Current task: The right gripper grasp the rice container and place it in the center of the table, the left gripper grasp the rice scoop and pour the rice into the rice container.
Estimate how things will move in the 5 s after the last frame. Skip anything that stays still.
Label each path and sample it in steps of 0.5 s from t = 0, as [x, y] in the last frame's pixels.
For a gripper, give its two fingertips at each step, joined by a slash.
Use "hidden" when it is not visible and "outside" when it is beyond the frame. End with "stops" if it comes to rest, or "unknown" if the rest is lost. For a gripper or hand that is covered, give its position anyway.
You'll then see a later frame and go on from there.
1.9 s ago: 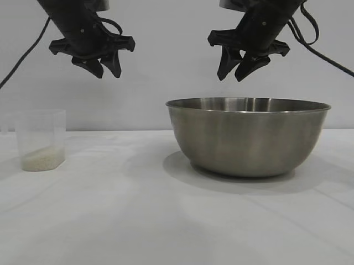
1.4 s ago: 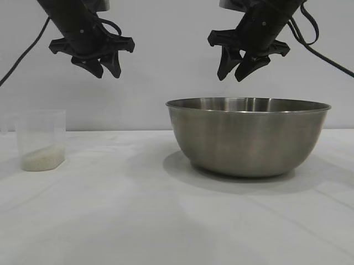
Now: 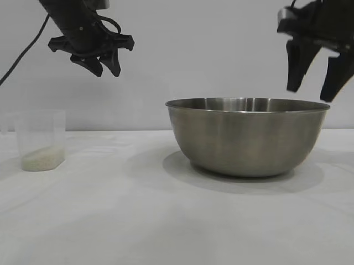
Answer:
stainless steel bowl: [248, 137] [238, 137] [229, 138] [218, 138] stops
left gripper: [100, 76]/[117, 76] [100, 75]/[117, 74] [99, 74]/[117, 74] [99, 75]/[117, 75] [96, 68]/[114, 67] [93, 58]/[111, 58] [67, 50]/[88, 49] [14, 70]/[39, 69] outside outside [0, 126]/[3, 117]
right gripper: [292, 91]/[326, 101] [290, 109]/[307, 114] [281, 112]/[295, 115] [259, 91]/[294, 100] outside outside outside outside outside outside outside

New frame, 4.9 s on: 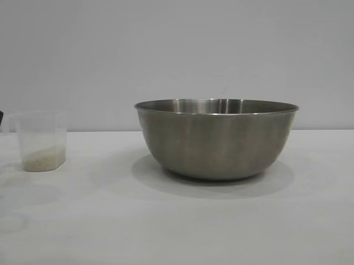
clear plastic measuring cup: [40, 140] [40, 140] [42, 140] [47, 139] [69, 113] [120, 70] [172, 57] [188, 74] [164, 80] [129, 84] [95, 87]
left gripper: [0, 123]/[2, 114] [1, 142]/[6, 129] [13, 144]/[27, 132] [32, 136]/[46, 129] [61, 101]/[68, 102] [113, 51]/[120, 53] [179, 27]/[188, 22] [207, 46]/[214, 40] [176, 56]/[184, 51] [132, 62]/[139, 59] [87, 69]/[94, 67]

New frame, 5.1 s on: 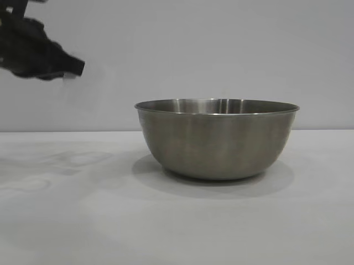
clear plastic measuring cup: [86, 88] [84, 121] [83, 139] [82, 142] stops
left gripper: [76, 71]/[83, 68] [74, 107]/[81, 108] [57, 138]/[63, 134] [17, 126]/[28, 113] outside outside outside outside outside outside outside

